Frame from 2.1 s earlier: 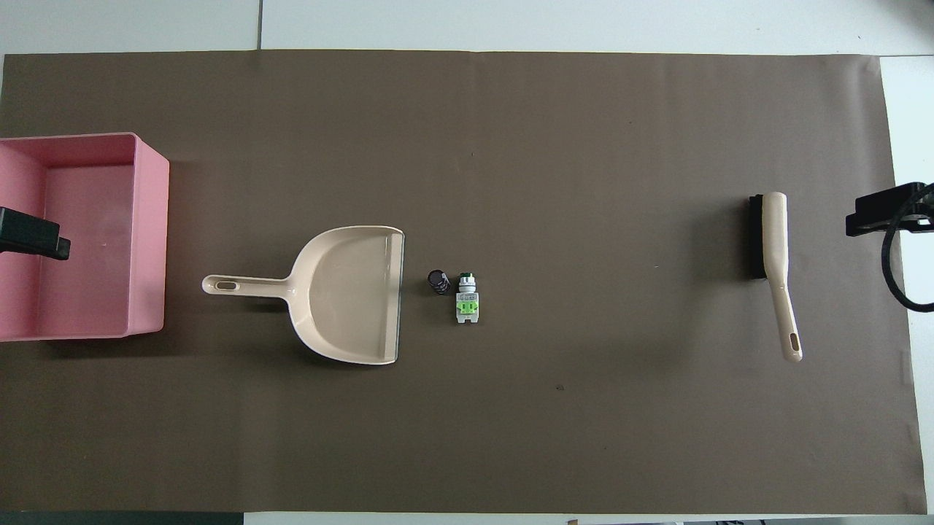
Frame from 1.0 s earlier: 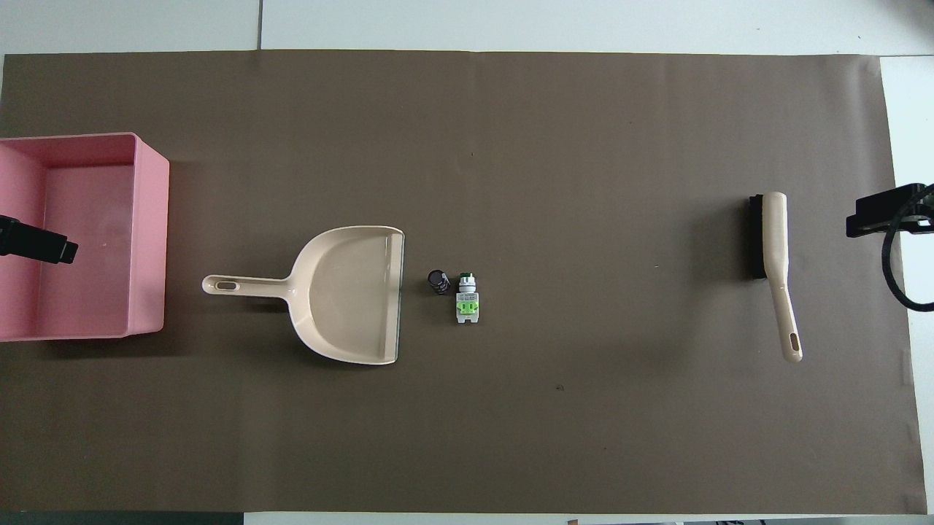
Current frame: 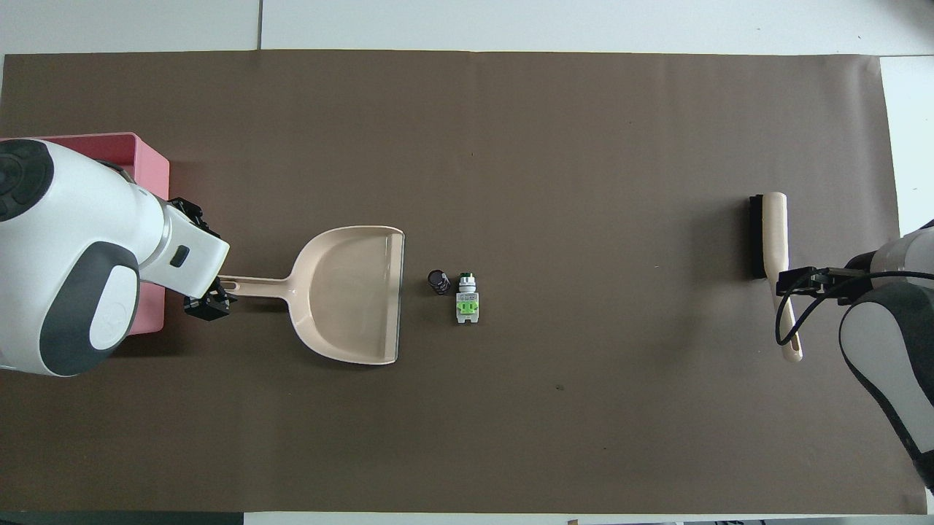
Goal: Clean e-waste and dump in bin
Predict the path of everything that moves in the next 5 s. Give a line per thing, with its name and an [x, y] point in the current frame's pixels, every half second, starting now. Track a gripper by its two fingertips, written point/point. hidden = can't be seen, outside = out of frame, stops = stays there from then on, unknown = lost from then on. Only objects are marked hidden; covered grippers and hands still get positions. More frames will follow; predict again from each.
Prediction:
beige dustpan: [324, 293] [324, 293] [324, 293] [324, 293] [324, 293] [324, 293] [324, 288] [332, 287] [349, 300] [357, 302] [360, 302]
beige hand brush with black bristles: [775, 268] [775, 268] [775, 268] [775, 268] [775, 268] [776, 267] [727, 258] [655, 269] [585, 297] [535, 322] [496, 333]
robot's left gripper: [227, 294]/[210, 239] [259, 316]/[260, 265] [255, 319]/[263, 267] [251, 312]/[254, 259] [272, 315]/[271, 263] [274, 312]/[271, 263] [273, 298]/[271, 270] [280, 291]/[279, 272] [297, 306]/[297, 287] [304, 308]/[304, 290] [305, 310]/[305, 291]
robot's right gripper: [838, 297]/[780, 288] [823, 311]/[769, 305] [812, 318]/[761, 312] [808, 315]/[762, 311] [794, 315]/[770, 312] [788, 315]/[773, 314] [739, 301]/[723, 301] [676, 312]/[659, 311] [600, 346]/[584, 347] [559, 369]/[544, 372] [521, 373]/[507, 377]

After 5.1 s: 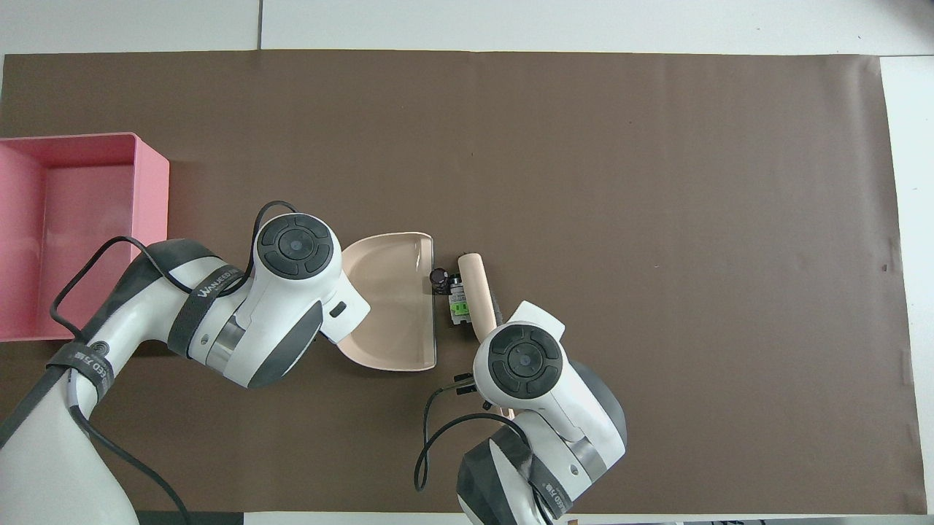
beige dustpan: [360, 302] [360, 302] [354, 301] [333, 290] [284, 274] [160, 255] [20, 246] [3, 251] [0, 258] [0, 264] [74, 268]
beige hand brush with black bristles: [486, 334] [423, 342] [412, 347] [446, 346] [626, 284] [758, 259] [787, 269] [776, 276] stops
small black capacitor: [441, 279] [403, 251] [370, 261] [361, 250] [301, 236] [168, 218] [43, 209] [118, 206] hidden hidden hidden
white and green push-button switch: [460, 299] [381, 308] [372, 308] [352, 298] [307, 284] [185, 266] [39, 258] [15, 260] [88, 268] hidden hidden
robot's left gripper: [305, 310]/[305, 291] [305, 310]/[305, 292] [299, 308]/[300, 289] [278, 297]/[279, 278] [241, 283]/[242, 263] [91, 271]/[89, 249] outside outside outside outside outside
robot's right gripper: [505, 375]/[490, 378] [433, 390]/[418, 392] [420, 391]/[405, 393] [453, 397]/[436, 397] [642, 334]/[624, 332] [783, 312]/[765, 313] [823, 315]/[807, 317] [797, 322]/[782, 323] [793, 324]/[778, 323] stops

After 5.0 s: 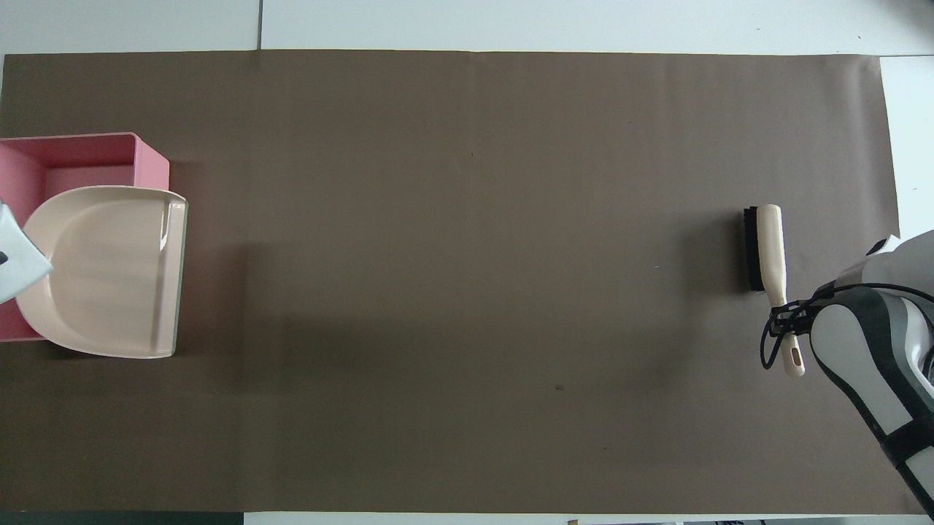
beige dustpan: [73, 268] [258, 292] [305, 291] [317, 283] stops
robot's left gripper: outside [203, 291]/[208, 270] [249, 284]/[253, 265] [261, 288]/[262, 270] [262, 287]/[263, 269] [269, 287]/[270, 268] [258, 293]/[253, 245] [223, 311]/[183, 269] [198, 259]/[135, 247] [102, 209]/[22, 213] [58, 239]/outside
robot's right gripper: [789, 328]/[774, 328] [790, 329]/[771, 330] [814, 324]/[760, 327] [814, 265]/[752, 267] [873, 229]/[796, 229] outside/[887, 244] outside/[891, 243] outside/[885, 248] outside/[876, 239] outside/[863, 226] outside/[854, 252]

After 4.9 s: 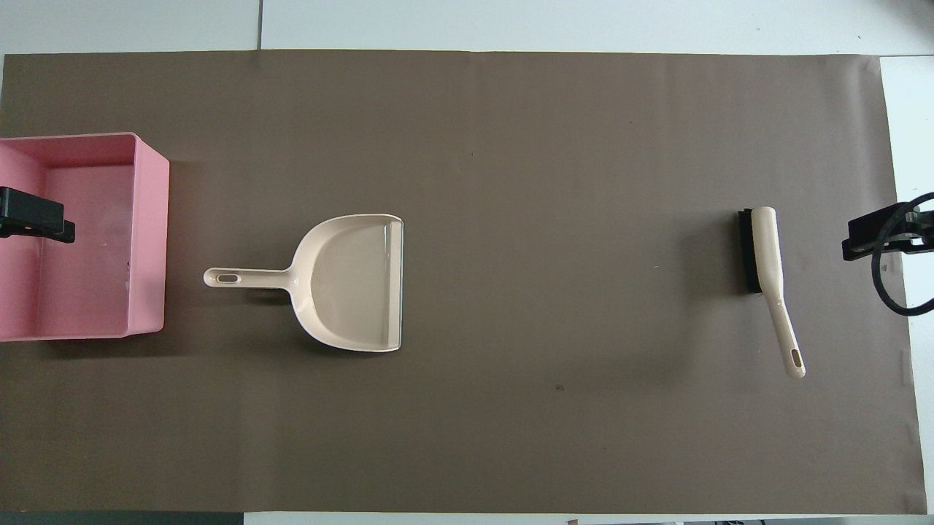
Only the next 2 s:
robot's left gripper: [59, 231]/outside [54, 250]/outside [46, 245]/outside stops

